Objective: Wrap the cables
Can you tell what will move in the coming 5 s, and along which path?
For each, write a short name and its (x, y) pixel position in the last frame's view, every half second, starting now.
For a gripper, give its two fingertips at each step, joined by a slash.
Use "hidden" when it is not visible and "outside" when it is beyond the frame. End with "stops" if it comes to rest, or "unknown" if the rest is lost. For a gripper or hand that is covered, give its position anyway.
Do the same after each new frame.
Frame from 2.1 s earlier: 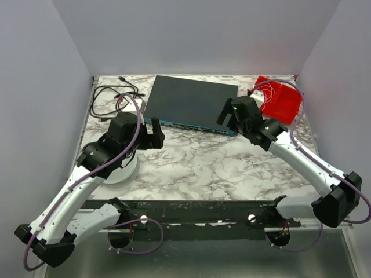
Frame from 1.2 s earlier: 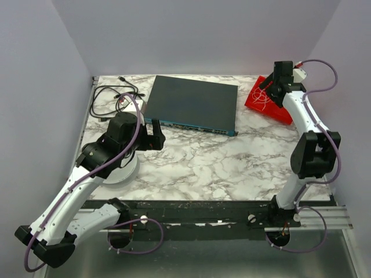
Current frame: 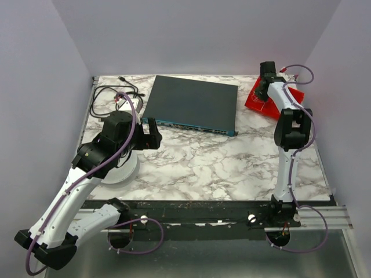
thin white cable: (261, 96) (268, 89) (272, 97) (262, 112) (224, 131) (203, 151) stops
white spool with black hub: (117, 164) (117, 164) (117, 164) (117, 164) (117, 164) (117, 164) (117, 164) (117, 163) (125, 159) (147, 150) (165, 145)
robot's left gripper: (138, 136)/(160, 136) (138, 136)/(160, 136) (139, 136)/(160, 136) (144, 140)/(164, 139) (150, 152)/(169, 150) (126, 157)/(146, 150) (121, 152)/(140, 148) (124, 156)/(137, 156) (121, 157)/(121, 157) (142, 130)/(143, 130) (156, 138)/(156, 138)
robot's right gripper: (260, 97)/(260, 97) (278, 62)/(278, 62) (294, 43)/(294, 43) (255, 82)/(255, 82) (215, 121)/(215, 121) (238, 130)/(255, 140) (235, 123)/(253, 132) (236, 126)/(253, 134) (237, 128)/(254, 137) (236, 129)/(253, 137) (221, 133)/(239, 138)

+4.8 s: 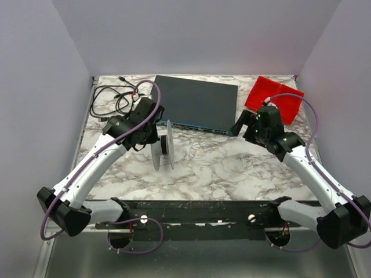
thin white cable: (203, 151) (203, 151) (208, 151) (211, 152) (217, 154) (217, 153) (217, 153) (219, 152) (218, 153) (218, 153) (215, 156)
robot's left gripper: (152, 138)/(152, 138) (158, 135)/(158, 135) (156, 136)/(157, 136) (155, 134)/(160, 134) (154, 132)/(159, 132) (154, 131)/(159, 131) (155, 123)/(164, 123) (163, 124)/(173, 125) (166, 127)/(176, 129) (166, 129)/(176, 131) (165, 131)/(175, 133)
robot's right gripper: (231, 130)/(249, 137) (213, 137)/(230, 139) (196, 147)/(209, 146) (190, 152)/(196, 151) (184, 150)/(189, 149) (189, 147)/(189, 147) (195, 136)/(195, 136) (202, 131)/(202, 131) (203, 155)/(215, 153) (204, 152)/(211, 151) (205, 164)/(211, 162)

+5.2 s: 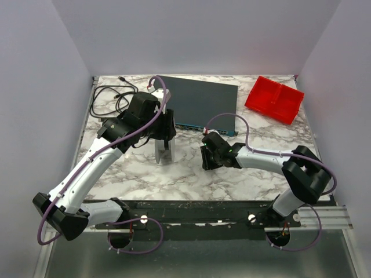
thin white cable: (214, 156) (214, 156) (215, 155) (216, 154) (213, 160) (213, 160) (214, 159) (216, 148) (214, 133) (209, 128) (208, 124)
robot's left gripper: (165, 131)/(175, 133) (165, 132)/(175, 134) (174, 134)/(183, 137) (179, 132)/(188, 136) (177, 133)/(185, 136) (176, 135)/(185, 138) (176, 135)/(185, 139) (178, 135)/(186, 138) (184, 126)/(193, 129) (190, 114)/(198, 117) (195, 112)/(203, 115)
robot's right gripper: (204, 166)/(209, 165) (205, 164)/(205, 164) (204, 146)/(204, 146) (207, 148)/(212, 147) (214, 166)/(223, 164) (209, 173)/(218, 170) (213, 171)/(213, 171) (209, 140)/(209, 140) (210, 126)/(210, 126) (206, 117)/(206, 117) (206, 113)/(206, 113)

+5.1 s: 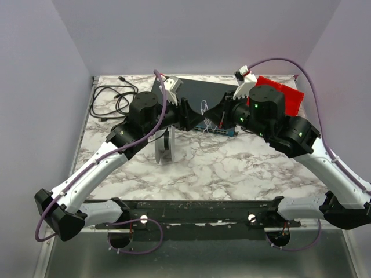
thin white cable: (208, 123) (207, 123) (204, 119) (198, 109) (190, 101) (192, 111) (197, 121) (196, 123) (202, 120) (205, 115) (197, 120)
robot's left gripper: (197, 113)/(204, 116) (200, 112)/(205, 114) (200, 111)/(200, 111) (169, 89)/(169, 89) (171, 74)/(171, 74) (188, 93)/(188, 93) (189, 109)/(189, 109) (191, 109)/(191, 109) (193, 110)/(193, 110) (172, 120)/(189, 131) (160, 105)/(175, 114)
robot's right gripper: (206, 113)/(206, 113) (206, 113)/(206, 113) (221, 111)/(221, 111) (256, 111)/(256, 111) (243, 128)/(255, 131) (227, 116)/(244, 120) (211, 111)/(223, 116) (201, 117)/(209, 121) (202, 121)/(202, 121) (219, 98)/(219, 98) (197, 112)/(197, 112)

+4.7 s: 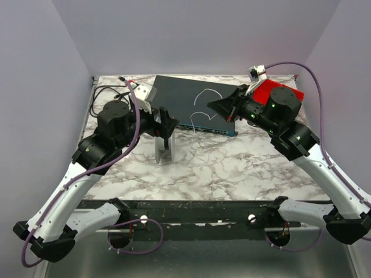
thin white cable: (205, 112) (192, 125) (191, 122) (189, 119) (189, 120) (188, 121) (187, 122) (185, 124) (186, 124) (183, 123) (178, 135)
robot's left gripper: (160, 112)/(179, 120) (168, 106)/(181, 114) (180, 113)/(180, 113) (177, 111)/(177, 111) (175, 115)/(175, 115) (173, 115)/(173, 115) (169, 124)/(169, 124) (170, 124)/(170, 124) (173, 124)/(173, 124) (167, 132)/(167, 132) (161, 137)/(164, 137)
robot's right gripper: (209, 103)/(209, 103) (194, 115)/(194, 115) (191, 115)/(191, 115) (190, 127)/(201, 126) (191, 127)/(203, 126) (193, 120)/(203, 120) (199, 118)/(199, 118) (192, 118)/(202, 118) (190, 118)/(194, 119) (192, 117)/(192, 117) (190, 134)/(190, 134)

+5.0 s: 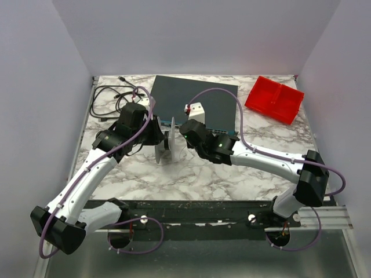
thin white cable: (178, 135) (175, 137) (174, 139) (175, 141) (176, 142) (177, 143) (177, 144) (178, 144) (176, 139) (175, 138) (179, 122)
robot's left gripper: (161, 137)/(164, 137) (149, 135)/(159, 134) (149, 142)/(163, 141) (150, 137)/(161, 135) (151, 137)/(160, 135) (151, 137)/(160, 135) (152, 135)/(157, 134) (152, 135)/(157, 134) (154, 136)/(155, 136) stops
robot's right gripper: (190, 134)/(190, 134) (178, 133)/(178, 133) (175, 136)/(175, 136) (172, 141)/(172, 141) (176, 136)/(176, 136) (177, 143)/(177, 143) (176, 146)/(176, 146) (179, 144)/(179, 144) (180, 143)/(180, 143) (180, 143)/(180, 143) (187, 115)/(193, 114)

